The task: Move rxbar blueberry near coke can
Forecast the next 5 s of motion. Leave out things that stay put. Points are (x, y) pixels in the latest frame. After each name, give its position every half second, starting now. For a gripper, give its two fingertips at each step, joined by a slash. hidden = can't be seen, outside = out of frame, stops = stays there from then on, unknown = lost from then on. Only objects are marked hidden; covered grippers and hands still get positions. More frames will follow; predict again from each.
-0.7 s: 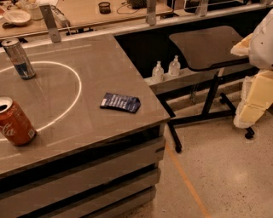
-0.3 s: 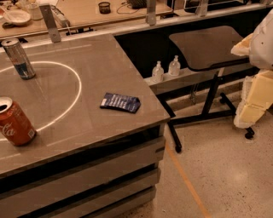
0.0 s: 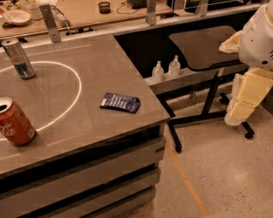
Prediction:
robot gripper with yellow fingers: (230, 122)/(221, 49) (193, 126)/(188, 57) (163, 129)/(170, 68) (152, 128)/(161, 65) (142, 124)/(155, 63) (133, 124)/(143, 68) (123, 124)/(132, 72) (121, 124)/(131, 73) (119, 122)/(131, 73) (117, 122)/(131, 75) (118, 122)/(130, 79)

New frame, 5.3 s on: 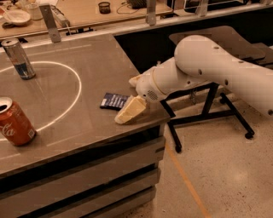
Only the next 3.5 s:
dark blue blueberry RXBAR: (120, 103) (120, 103) (120, 103) (120, 103) (119, 103) (99, 102) (80, 108) (68, 113)
robot gripper with yellow fingers: (118, 121)/(130, 82) (119, 118)/(129, 85) (119, 113)/(128, 88) (120, 110)/(125, 92) (119, 109)/(122, 95) (102, 109)/(103, 93) (85, 114)/(83, 98) (76, 119)/(71, 102)

